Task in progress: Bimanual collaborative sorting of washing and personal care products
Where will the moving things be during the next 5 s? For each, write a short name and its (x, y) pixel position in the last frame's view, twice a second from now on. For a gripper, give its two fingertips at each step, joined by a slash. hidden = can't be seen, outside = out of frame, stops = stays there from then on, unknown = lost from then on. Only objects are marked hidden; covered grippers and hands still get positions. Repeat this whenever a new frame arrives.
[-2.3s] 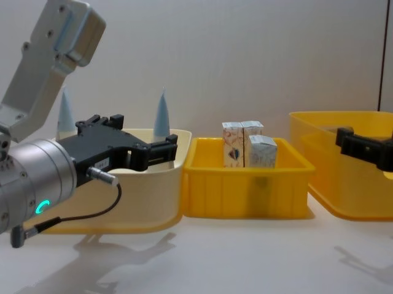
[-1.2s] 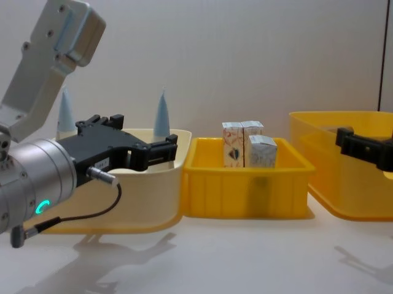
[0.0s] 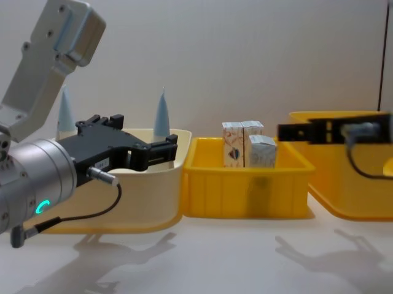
white patterned soap box: (262, 171) (262, 171) (262, 171) (262, 171) (262, 171) (262, 171) (265, 171) (261, 165) (255, 132) (264, 68) (324, 20)
right gripper: (281, 132)/(338, 127) (238, 119)/(299, 115) (228, 122)/(294, 116) (227, 134)/(294, 129) (230, 143)/(296, 140) (234, 149)/(296, 149) (244, 147)/(286, 148) (244, 139)/(278, 140) (240, 105)/(274, 106) (252, 39)/(285, 41) outside

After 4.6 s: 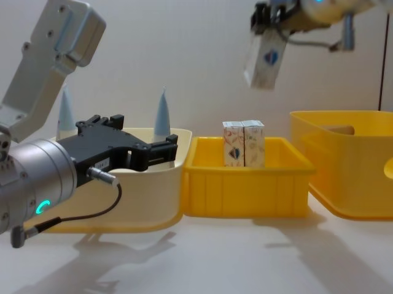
white patterned soap box: (267, 53) (338, 12) (372, 39) (374, 148) (366, 163) (366, 166) (369, 166) stops
left gripper: (174, 146)/(119, 123) (174, 146)/(119, 123) (174, 146)/(119, 123) (174, 146)/(119, 123) (174, 146)/(119, 123) (182, 117)/(129, 95) (193, 80)/(142, 61) (204, 48)/(154, 31) (213, 44)/(166, 31) (212, 66)/(171, 58) (201, 90)/(166, 83)
right gripper: (257, 23)/(289, 26) outside (365, 10)/(392, 12) (348, 65)/(392, 66) (337, 84)/(392, 85) (335, 90)/(392, 91) (334, 92)/(392, 93) stops

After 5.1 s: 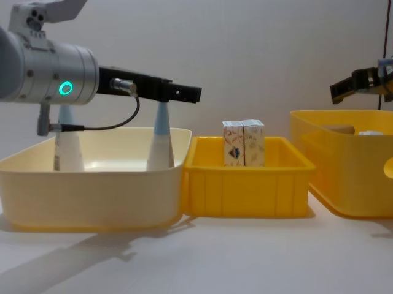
blue and white tube: (161, 151) (161, 151) (161, 151) (161, 151) (159, 149) (156, 148) (156, 146) (156, 136) (159, 105) (166, 65) (189, 14)
left gripper: (198, 94)/(165, 88) (184, 108)/(153, 102) (181, 116)/(151, 111) (182, 121)/(150, 115) (178, 121)/(150, 116) (172, 121)/(152, 117) (169, 119)/(157, 117) (169, 110)/(158, 107) (172, 80)/(161, 77) (174, 56)/(163, 53) outside
right gripper: (333, 94)/(392, 95) (333, 94)/(392, 95) (333, 94)/(392, 95) (333, 94)/(392, 95) (333, 94)/(392, 95) (333, 94)/(392, 95) (333, 94)/(392, 95) (333, 94)/(392, 95) (333, 94)/(392, 95) (332, 93)/(391, 94) (320, 84)/(376, 81)

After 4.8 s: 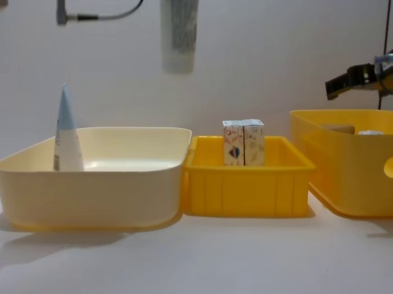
blue and white tube: (179, 18) (206, 5) (221, 3) (228, 5) (234, 6) (224, 7) (211, 9) (206, 10) (203, 10) stops
right gripper: (329, 90)/(386, 89) (303, 72)/(355, 65) (275, 58)/(319, 47) (251, 53)/(291, 42) (226, 46)/(263, 36) (204, 22)/(242, 16) (189, 0)/(228, 0) outside outside outside outside

